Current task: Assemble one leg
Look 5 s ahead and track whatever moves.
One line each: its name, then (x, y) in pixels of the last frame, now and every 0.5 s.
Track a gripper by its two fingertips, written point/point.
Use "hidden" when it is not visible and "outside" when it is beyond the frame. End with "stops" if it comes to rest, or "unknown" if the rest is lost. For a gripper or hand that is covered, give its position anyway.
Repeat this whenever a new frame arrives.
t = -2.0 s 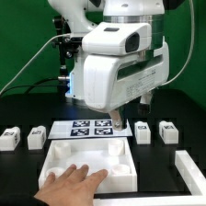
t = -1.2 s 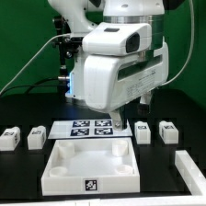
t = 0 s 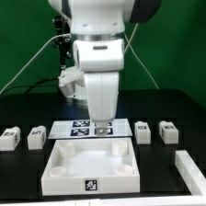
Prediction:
white square tabletop: (91, 165) (91, 165) (92, 167) (94, 170) (94, 171) (125, 176) (139, 177) (142, 178) stops
gripper: (101, 133)/(98, 118) (93, 154)/(92, 139) (91, 155)/(91, 146) (91, 151)/(91, 150) (91, 151)/(91, 150) (121, 156)/(121, 155) (132, 157)/(132, 155) (132, 162)/(130, 152) (132, 166)/(128, 148) (132, 164)/(128, 146) (146, 138)/(157, 124)

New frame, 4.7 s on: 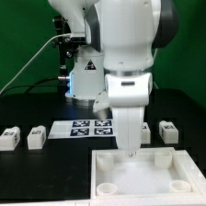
white table leg with tags: (169, 132) (169, 132) (169, 132) (169, 132) (169, 132) (169, 132) (169, 132) (172, 132) (172, 132) (169, 120) (164, 100)
gripper: (133, 152)/(133, 136) (159, 133)/(176, 121) (169, 130)/(198, 123) (165, 124)/(194, 120) (157, 125)/(185, 121) (161, 127)/(189, 124) (161, 131)/(187, 129) (168, 131)/(180, 130) (168, 131)/(180, 130) (166, 127)/(178, 125) (156, 100)/(170, 98)

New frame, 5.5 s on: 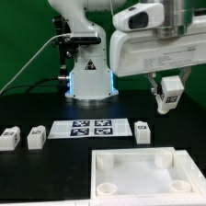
white table leg with tags: (169, 94) (174, 104) (184, 107) (181, 126) (181, 145) (181, 153) (179, 157) (178, 158) (186, 162) (179, 165) (179, 166)
gripper: (161, 93)/(175, 90) (165, 101)/(182, 98) (172, 103)/(190, 99) (168, 119)/(186, 116) (170, 144)/(187, 140) (169, 151)/(186, 148) (167, 152)/(185, 149) (165, 154)/(183, 150) (174, 158)/(191, 154) (169, 161)/(185, 157) (167, 162)/(184, 158)

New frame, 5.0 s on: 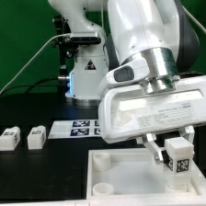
gripper: (167, 162)/(184, 158) (167, 163)/(190, 158) (160, 165)/(197, 156) (159, 165)/(197, 156) (155, 143)/(194, 135) (161, 129)/(204, 117) (163, 135)/outside (159, 148)/(202, 137) (157, 157)/(198, 147) (168, 154)/(187, 150) (167, 154)/(186, 157)

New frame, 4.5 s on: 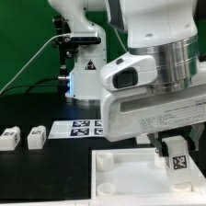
white table leg with tags: (178, 164) (179, 164) (180, 165) (181, 166) (181, 166) (184, 165) (184, 166) (183, 167) stops
gripper: (168, 154)/(187, 150) (167, 154)/(186, 157) (170, 152)/(181, 159) (167, 152)/outside (164, 157)/outside (172, 156)/(204, 151) (174, 154)/(195, 156) (175, 155)/(185, 162) (179, 154)/(188, 162) (167, 150)/outside (160, 157)/(204, 152)

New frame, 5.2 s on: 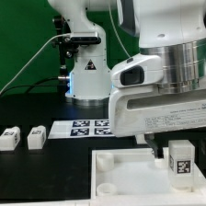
gripper: (165, 156)/(201, 152) (172, 154)/(192, 155) (181, 153)/(191, 160) (171, 151)/(200, 161) (162, 156)/outside (169, 159)/(202, 153) (173, 156)/(194, 157) (177, 156)/(189, 162) (169, 154)/(199, 163) (164, 158)/outside (161, 161)/(198, 153)

